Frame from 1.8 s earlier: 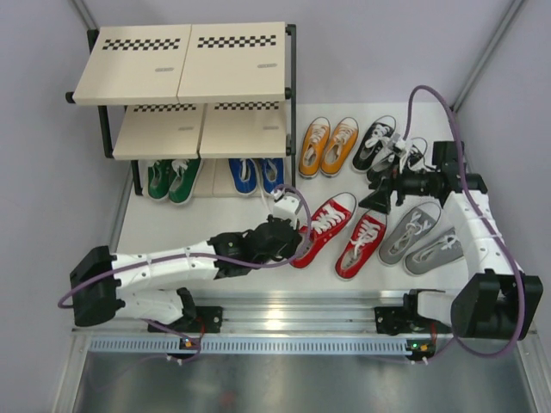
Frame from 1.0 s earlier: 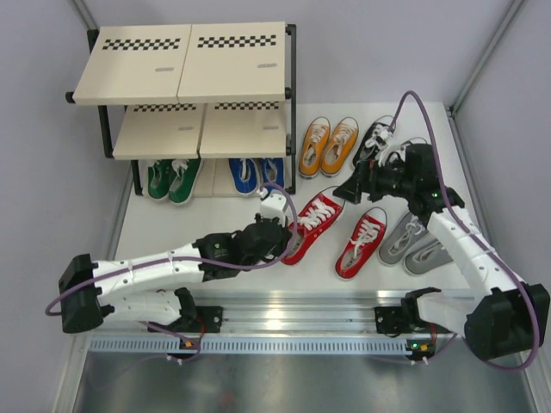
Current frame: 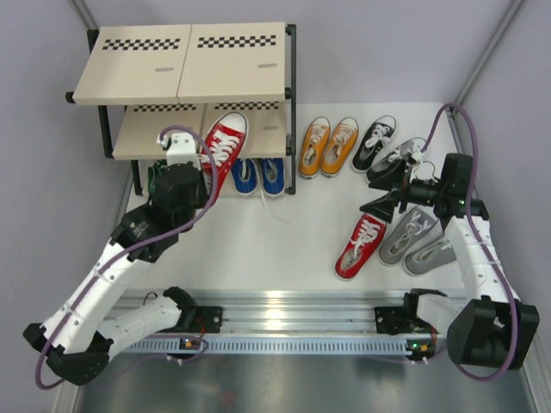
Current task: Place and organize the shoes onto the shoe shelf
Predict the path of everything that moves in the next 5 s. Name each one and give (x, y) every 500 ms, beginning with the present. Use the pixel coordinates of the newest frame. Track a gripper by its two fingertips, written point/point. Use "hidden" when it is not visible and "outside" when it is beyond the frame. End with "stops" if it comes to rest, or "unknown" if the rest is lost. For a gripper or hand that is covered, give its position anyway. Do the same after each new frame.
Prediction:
red sneaker: (220, 158) (176, 152) (159, 142) (146, 133) (152, 129) stops
robot's left gripper: (195, 174)/(195, 174) (161, 167)/(161, 167) (144, 155)/(144, 155) (136, 149)/(136, 149) (127, 138)/(136, 133) (118, 131)/(134, 122) (148, 148)/(148, 148) (172, 153)/(172, 153) (156, 169)/(156, 169) (138, 176)/(138, 176) (142, 168)/(142, 168)

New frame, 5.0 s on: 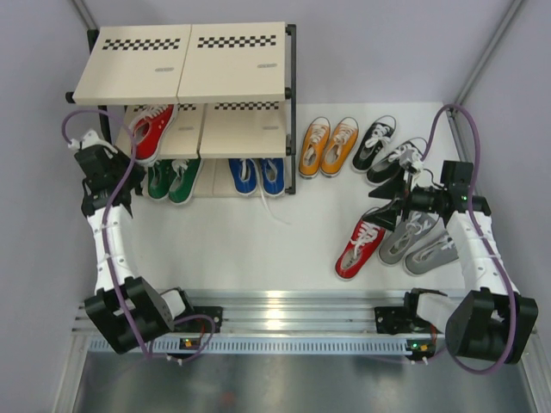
red sneaker: (361, 244) (361, 244) (361, 244) (361, 244) (361, 244) (361, 244) (361, 244) (361, 244) (361, 244) (357, 243) (346, 240)
robot's left gripper: (142, 167)/(142, 167) (143, 165)/(143, 165) (151, 160)/(151, 160) (189, 145)/(189, 145) (171, 143)/(181, 145) (202, 197)/(223, 197) (253, 233)/(270, 236) (299, 246)/(319, 253) (334, 248)/(348, 254) (345, 254)/(345, 254) (315, 255)/(315, 255)
robot's right gripper: (363, 216)/(369, 194) (363, 216)/(370, 194) (363, 216)/(370, 194) (364, 216)/(370, 194) (365, 216)/(373, 193) (373, 230)/(383, 203) (364, 229)/(379, 206) (368, 221)/(385, 206) (368, 218)/(384, 202) (368, 218)/(383, 202) (364, 208)/(377, 194)

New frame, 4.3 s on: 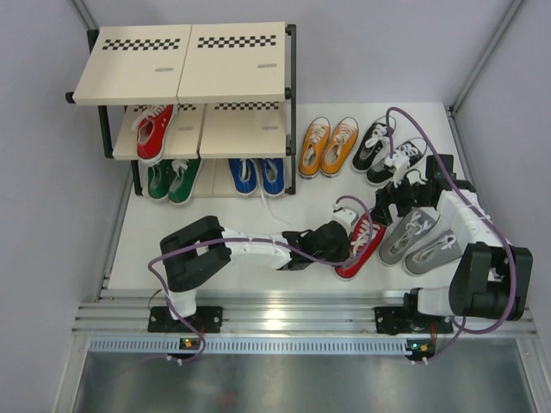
red sneaker: (361, 244) (350, 241) (338, 239) (333, 236) (338, 232) (345, 224) (346, 223) (346, 223) (344, 222) (338, 222) (301, 216)
robot's left gripper: (343, 253)/(348, 256) (323, 256)/(323, 256) (311, 247)/(311, 247) (310, 244)/(310, 244) (313, 239)/(315, 240) (302, 227)/(321, 245) (323, 241)/(330, 268) (322, 238)/(328, 264) (325, 249)/(325, 249) (321, 251)/(321, 251) (296, 255)/(296, 255)
robot's right gripper: (368, 217)/(384, 201) (367, 216)/(382, 200) (359, 209)/(368, 196) (346, 214)/(353, 203) (346, 210)/(347, 208) (356, 203)/(357, 202) (356, 204)/(358, 202) (356, 203)/(358, 202) (356, 203)/(359, 201) (356, 208)/(358, 205) (357, 214)/(361, 203)

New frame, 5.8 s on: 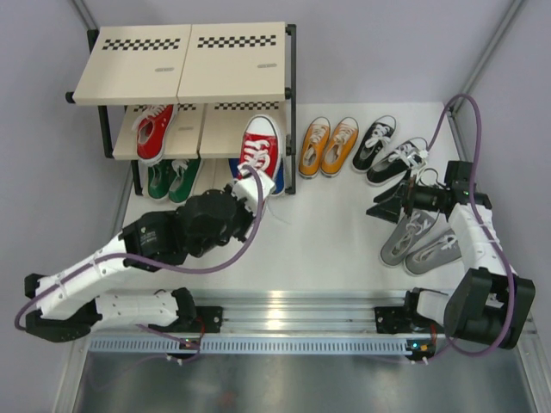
red sneaker: (258, 163) (216, 143) (199, 132) (186, 124) (183, 122) (183, 121) (183, 120) (183, 120) (183, 120) (185, 119) (188, 117)
robot's left gripper: (257, 207)/(257, 207) (222, 176)/(222, 176) (203, 152)/(203, 152) (193, 147)/(193, 147) (181, 139)/(191, 143) (182, 132)/(196, 136) (178, 129)/(200, 133) (174, 129)/(197, 132) (171, 159)/(195, 155) (170, 153)/(192, 148) (176, 148)/(195, 142)

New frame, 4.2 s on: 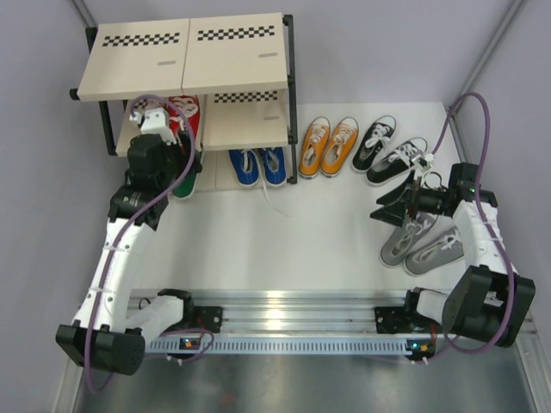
robot's left gripper: (173, 157)/(196, 153) (173, 151)/(193, 146) (172, 146)/(194, 139) (187, 137)/(187, 137) (234, 133)/(234, 133) (220, 123)/(220, 123) (206, 120)/(206, 120) (197, 123)/(197, 123) (192, 117)/(209, 124) (190, 122)/(215, 130) (201, 193)/(224, 195)
robot's right gripper: (371, 213)/(377, 201) (371, 213)/(378, 201) (372, 213)/(379, 200) (372, 215)/(379, 202) (372, 215)/(379, 202) (373, 214)/(379, 201) (373, 214)/(380, 201) (374, 214)/(380, 201) (374, 215)/(380, 201) (376, 215)/(385, 200) (366, 205)/(383, 188)

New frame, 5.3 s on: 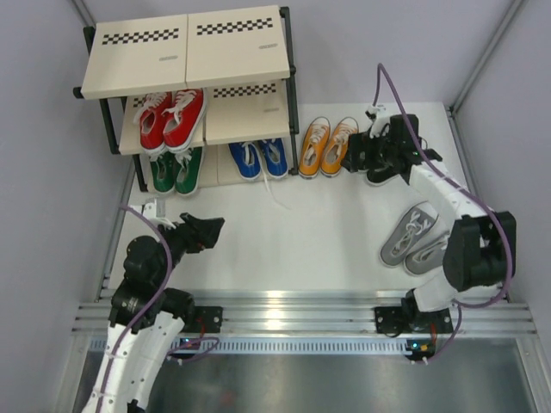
orange sneaker: (339, 147) (339, 148) (338, 150) (338, 153) (336, 208) (330, 232) (326, 233) (322, 232) (315, 233) (307, 236) (295, 239)
robot's left gripper: (202, 221)/(221, 218) (201, 228)/(219, 221) (202, 228)/(220, 221) (227, 232)/(239, 223) (255, 230)/(265, 226) (282, 235)/(294, 234) (278, 233)/(291, 230) (271, 232)/(285, 229) (278, 238)/(290, 234) (280, 236)/(284, 234) (260, 239)/(265, 236)
robot's right gripper: (341, 164)/(366, 158) (331, 149)/(352, 152) (335, 163)/(341, 164) (348, 169)/(349, 169) (359, 208)/(360, 208) (347, 228)/(348, 227) (343, 225)/(343, 224) (339, 221)/(339, 220) (331, 221)/(331, 220) (325, 223)/(325, 219) (346, 259)/(330, 226)

